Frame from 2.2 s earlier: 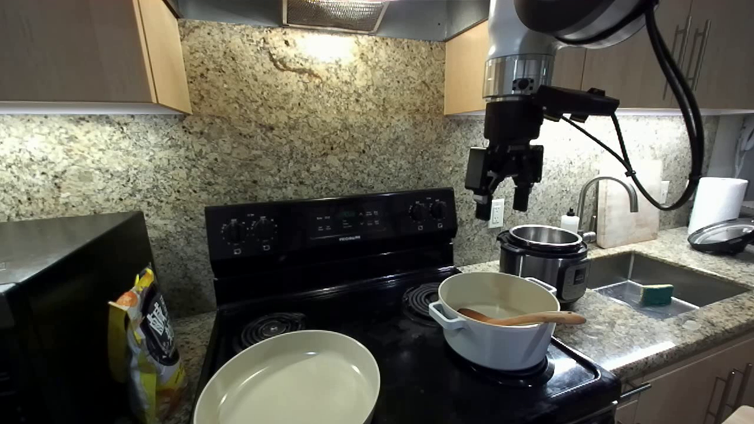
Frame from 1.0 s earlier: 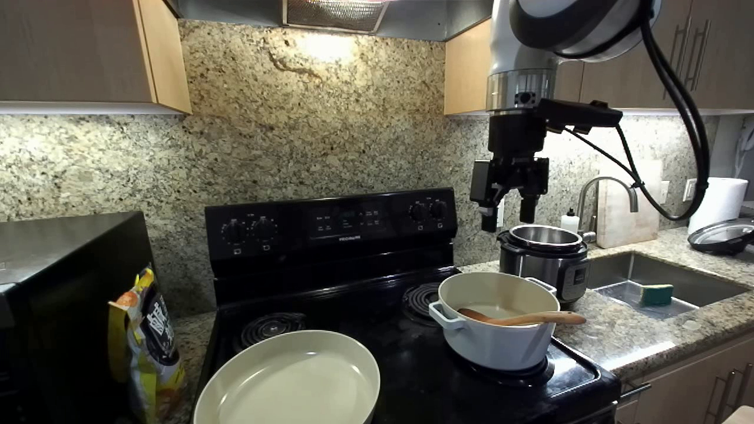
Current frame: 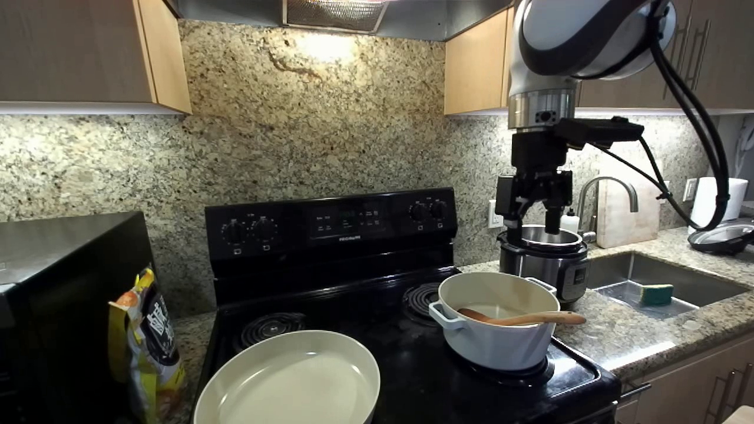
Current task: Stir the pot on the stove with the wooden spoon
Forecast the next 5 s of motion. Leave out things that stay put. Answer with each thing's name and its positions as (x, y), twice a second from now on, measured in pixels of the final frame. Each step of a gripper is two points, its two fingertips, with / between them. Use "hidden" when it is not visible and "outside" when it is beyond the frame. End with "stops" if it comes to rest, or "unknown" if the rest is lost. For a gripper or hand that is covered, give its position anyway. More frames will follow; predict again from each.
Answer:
wooden spoon: (522, 318) (522, 318) (522, 318) (522, 318) (522, 318) (522, 318) (523, 317) (527, 314) (532, 310) (538, 305) (541, 298)
gripper: (551, 234)/(515, 243) (576, 262)/(540, 269) (578, 265)/(541, 273) (600, 306)/(564, 313) (597, 331)/(564, 337) (585, 314)/(553, 319) (576, 322)/(559, 325) (576, 318)/(568, 320) (579, 298)/(572, 301) (589, 294)/(582, 298) (591, 282)/(583, 285)

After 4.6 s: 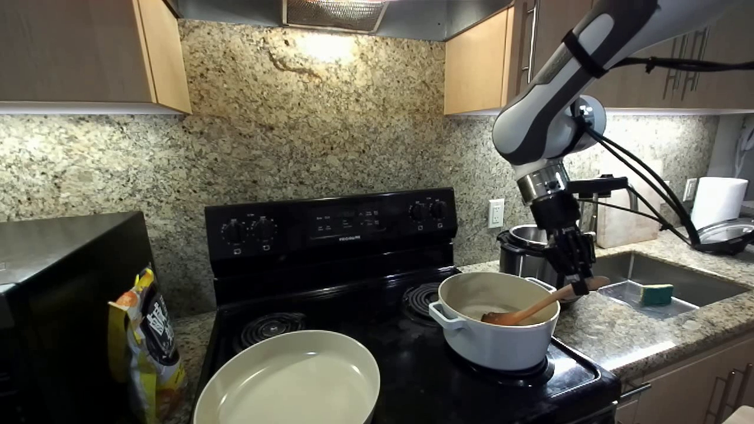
wooden spoon: (542, 304) (540, 297) (525, 298) (534, 300) (543, 302) (545, 302) (532, 296) (521, 293) (513, 297) (520, 302) (538, 302)
gripper: (592, 292)/(584, 296) (588, 281)/(580, 284) (572, 285)/(565, 289) (562, 293)/(556, 298) (584, 299)/(579, 303) (597, 284)/(591, 288) (583, 275)/(575, 280) (560, 273)/(552, 278) (554, 282)/(546, 287) (562, 295)/(554, 300) (587, 292)/(578, 297)

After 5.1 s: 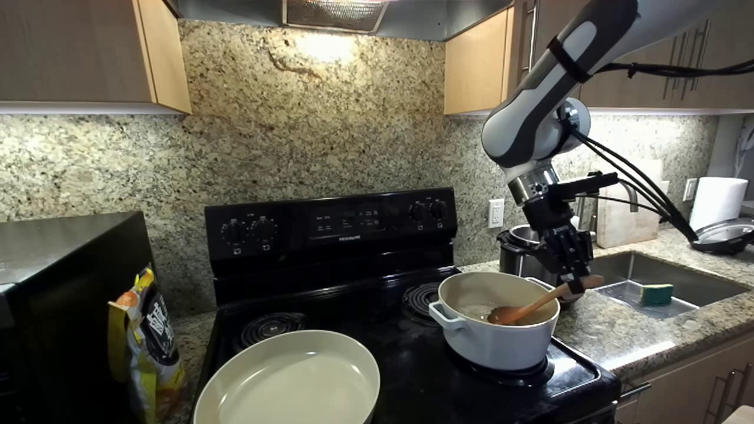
wooden spoon: (543, 300) (534, 299) (522, 304) (526, 311) (535, 310) (545, 303) (537, 300) (528, 301) (533, 303) (539, 302) (530, 302)
gripper: (590, 290)/(580, 294) (579, 287)/(570, 291) (567, 296)/(559, 301) (564, 315)/(557, 320) (586, 307)/(577, 312) (596, 293)/(586, 297) (581, 285)/(572, 289) (568, 290)/(560, 294) (575, 295)/(567, 300) (592, 288)/(584, 292) (578, 293)/(570, 297)

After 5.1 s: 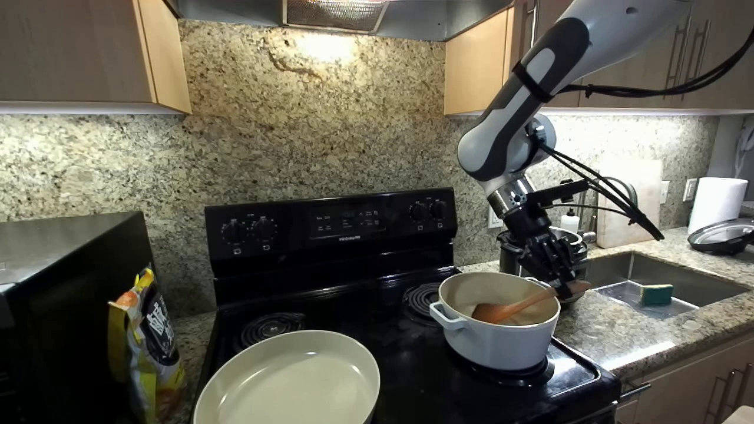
wooden spoon: (528, 303) (518, 306) (539, 308) (554, 303) (537, 304) (523, 306) (531, 307) (546, 303) (543, 303) (531, 305) (522, 307)
gripper: (576, 294)/(569, 298) (561, 299)/(555, 304) (592, 294)/(587, 300) (603, 286)/(599, 293) (584, 293)/(578, 300) (567, 296)/(561, 303) (571, 298)/(567, 307) (595, 283)/(590, 292) (597, 288)/(591, 296) (580, 294)/(574, 301) (567, 297)/(563, 305)

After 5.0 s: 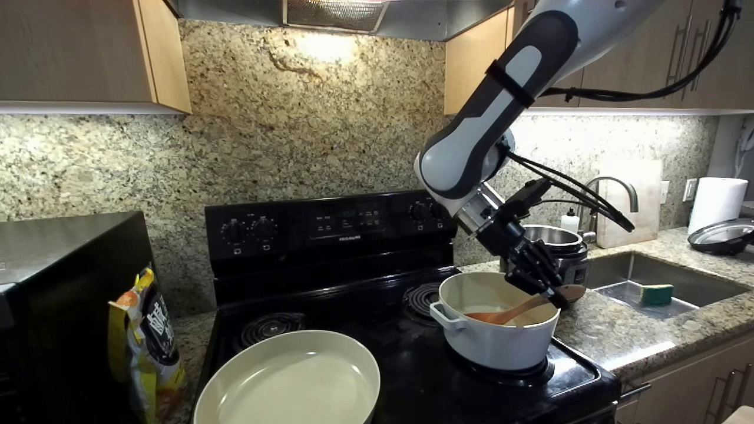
wooden spoon: (522, 307) (534, 305) (537, 304) (539, 304) (531, 305) (532, 306) (530, 305) (528, 303) (525, 302) stops
gripper: (567, 297)/(563, 305) (579, 290)/(576, 298) (590, 279)/(586, 287) (589, 287)/(585, 295) (578, 290)/(576, 297) (577, 292)/(575, 299) (589, 282)/(586, 289) (595, 281)/(591, 288) (570, 289)/(566, 295) (560, 294)/(557, 300) (564, 293)/(561, 300)

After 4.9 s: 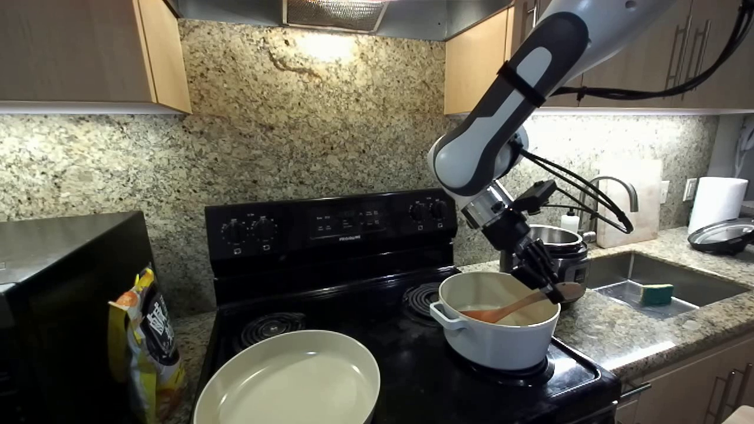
wooden spoon: (517, 305) (525, 297) (530, 297) (533, 300) (536, 303) (538, 304) (546, 304) (544, 302) (528, 302) (522, 305) (542, 297)
gripper: (562, 295)/(560, 301) (572, 284)/(569, 290) (586, 277)/(582, 284) (589, 284)/(584, 291) (578, 293)/(574, 299) (580, 292)/(577, 299) (602, 287)/(600, 295) (598, 287)/(595, 294) (576, 287)/(572, 294) (568, 293)/(567, 301) (594, 276)/(592, 284)

